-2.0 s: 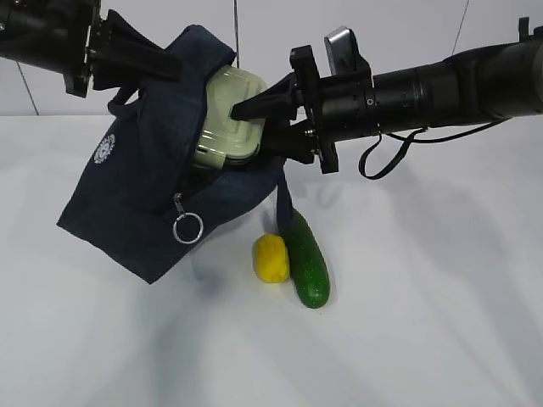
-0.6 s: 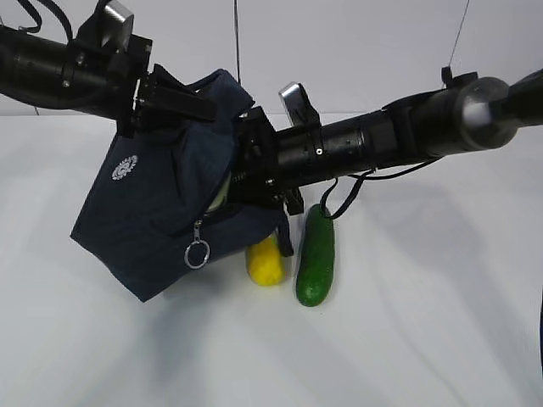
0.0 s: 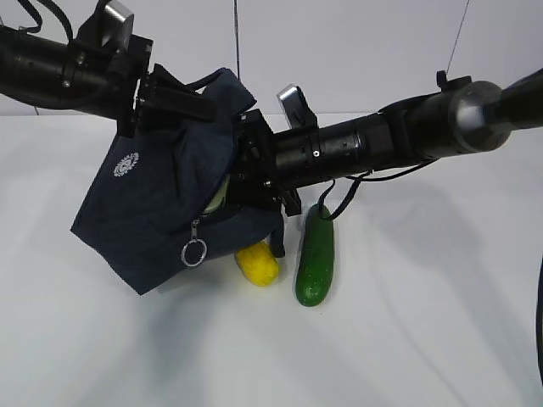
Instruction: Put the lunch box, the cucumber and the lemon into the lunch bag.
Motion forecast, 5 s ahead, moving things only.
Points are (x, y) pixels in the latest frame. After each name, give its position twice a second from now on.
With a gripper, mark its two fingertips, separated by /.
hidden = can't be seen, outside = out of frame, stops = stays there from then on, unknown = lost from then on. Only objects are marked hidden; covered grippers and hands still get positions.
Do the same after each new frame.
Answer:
navy lunch bag: (173, 186) (177, 190) (181, 189) (176, 186) (170, 186) (165, 187) (157, 188) (146, 190) (136, 192) stops
pale green lunch box: (199, 175) (199, 187) (202, 190) (199, 190) (189, 191) (181, 191) hidden hidden hidden hidden hidden
yellow lemon: (257, 262) (258, 262) (263, 262) (266, 261) (265, 261) (264, 261) (266, 261) (268, 261) stops
robot's left gripper: (219, 116)/(219, 116) (219, 118)/(219, 117) (219, 117)/(219, 117) (199, 110)/(200, 109) (178, 122)/(178, 121) (157, 142)/(157, 142) (107, 158)/(107, 158) (101, 166)/(101, 165) (99, 169)/(99, 169) stops
robot's right gripper: (200, 172)/(214, 194) (200, 179)/(214, 203) (196, 171)/(210, 197) (208, 162)/(219, 189) (205, 143)/(221, 166) (259, 150)/(285, 159) (281, 168)/(311, 172) (301, 208)/(333, 211) (299, 234)/(339, 240) (297, 250)/(338, 255) (301, 246)/(334, 250)

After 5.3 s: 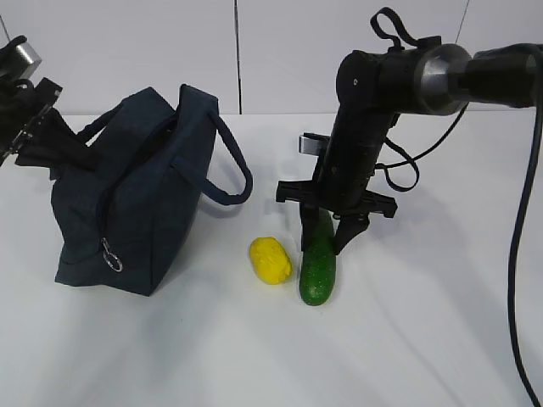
navy lunch bag: (136, 192) (132, 193) (128, 194) (133, 190) (141, 186) (145, 183) (145, 182) (140, 181) (122, 182) (109, 184) (97, 186)
green cucumber: (318, 255) (297, 219) (276, 183) (240, 167) (199, 158) (177, 160) (174, 168) (162, 181) hidden hidden hidden
robot's left gripper: (98, 170)/(98, 170) (98, 170)/(98, 170) (94, 175)/(94, 175) (101, 161)/(101, 161) (119, 125)/(119, 125) (120, 125)/(120, 124) (120, 125)/(120, 124) (110, 123)/(110, 122) (75, 143)/(75, 143) (60, 155)/(60, 155) (41, 157)/(42, 157)
robot's right gripper: (304, 247)/(330, 250) (304, 242)/(329, 245) (288, 191)/(313, 197) (186, 90)/(208, 111) (174, 113)/(193, 133) (175, 145)/(191, 164) (172, 140)/(196, 169) (161, 123)/(188, 152) (212, 163)/(250, 171) (215, 195)/(255, 188) (239, 251)/(278, 241)

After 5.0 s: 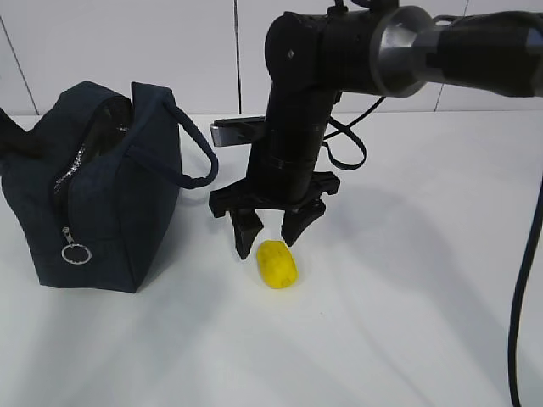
yellow lemon: (277, 264) (274, 263) (276, 264) (276, 264) (276, 264) (279, 266) (213, 214) (120, 141) (66, 83) (88, 104) (123, 152)
robot's right gripper: (240, 251)/(279, 242) (260, 273)/(298, 262) (258, 272)/(295, 261) (252, 275)/(289, 265) (250, 273)/(286, 262) (258, 274)/(285, 266) (224, 222)/(253, 218) (94, 111)/(129, 124) (25, 44)/(59, 71) (65, 105)/(92, 124) (107, 145)/(136, 157)

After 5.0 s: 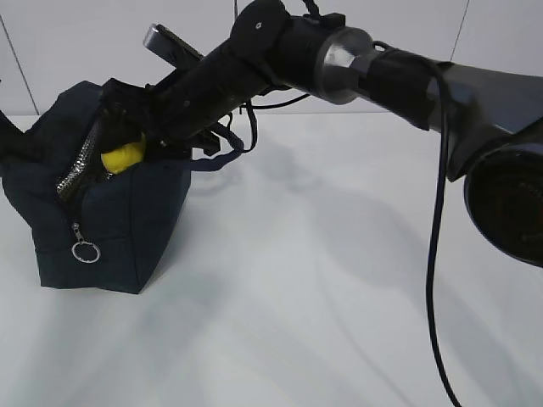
navy lunch bag: (97, 188) (98, 188) (97, 188) (93, 187) (93, 187) (93, 188) (98, 189) (108, 186) (151, 182) (213, 180) (265, 179)
robot's left gripper: (39, 161)/(39, 161) (39, 161)/(39, 161) (38, 162)/(39, 162) (37, 164)/(37, 164) (37, 164)/(37, 164) (37, 164)/(37, 164) (50, 163)/(50, 163) (74, 139)/(74, 139) (140, 116)/(140, 116) (218, 118)/(218, 118) (237, 136)/(237, 135)
robot's right gripper: (107, 145)/(136, 157) (97, 139)/(143, 159) (115, 130)/(151, 148) (147, 108)/(184, 123) (130, 110)/(165, 128) (126, 126)/(161, 143) (129, 140)/(160, 155) (148, 156)/(149, 157) (213, 148)/(213, 148) (267, 105)/(267, 105) (294, 132)/(294, 132)

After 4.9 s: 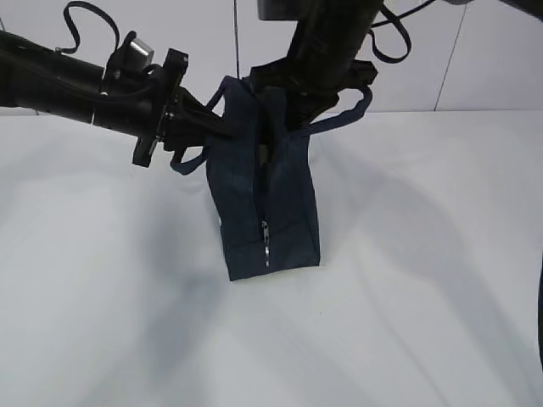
navy lunch bag: (264, 179) (270, 181) (279, 179) stops
robot's left gripper: (237, 136)/(238, 136) (237, 145)/(239, 141) (237, 138)/(244, 116) (217, 111)/(222, 79) (176, 93)/(186, 69) (65, 128)/(88, 121) (46, 141)/(75, 145) stops
robot's right gripper: (290, 127)/(290, 127) (297, 134)/(303, 133) (282, 115)/(317, 111) (286, 54)/(325, 53) outside (371, 69)/(406, 50) (375, 130)/(407, 108) (373, 172)/(408, 149) (392, 252)/(428, 231) (341, 290)/(374, 259) (310, 272)/(345, 251)

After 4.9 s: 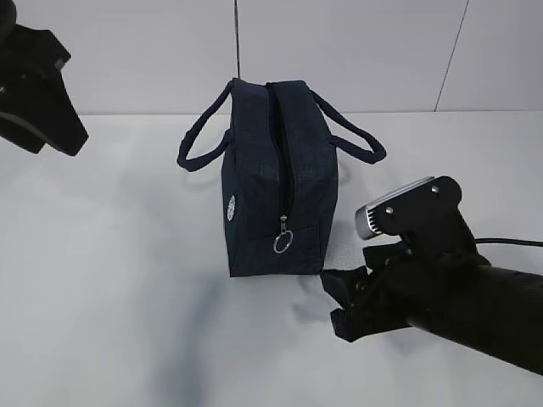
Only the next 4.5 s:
robot's right gripper: (326, 284)/(361, 264) (263, 268)/(295, 243) (262, 253)/(295, 235) (264, 251)/(297, 236) (263, 244)/(296, 233) (267, 246)/(293, 238) (270, 249)/(291, 242) (272, 248)/(291, 242) stops

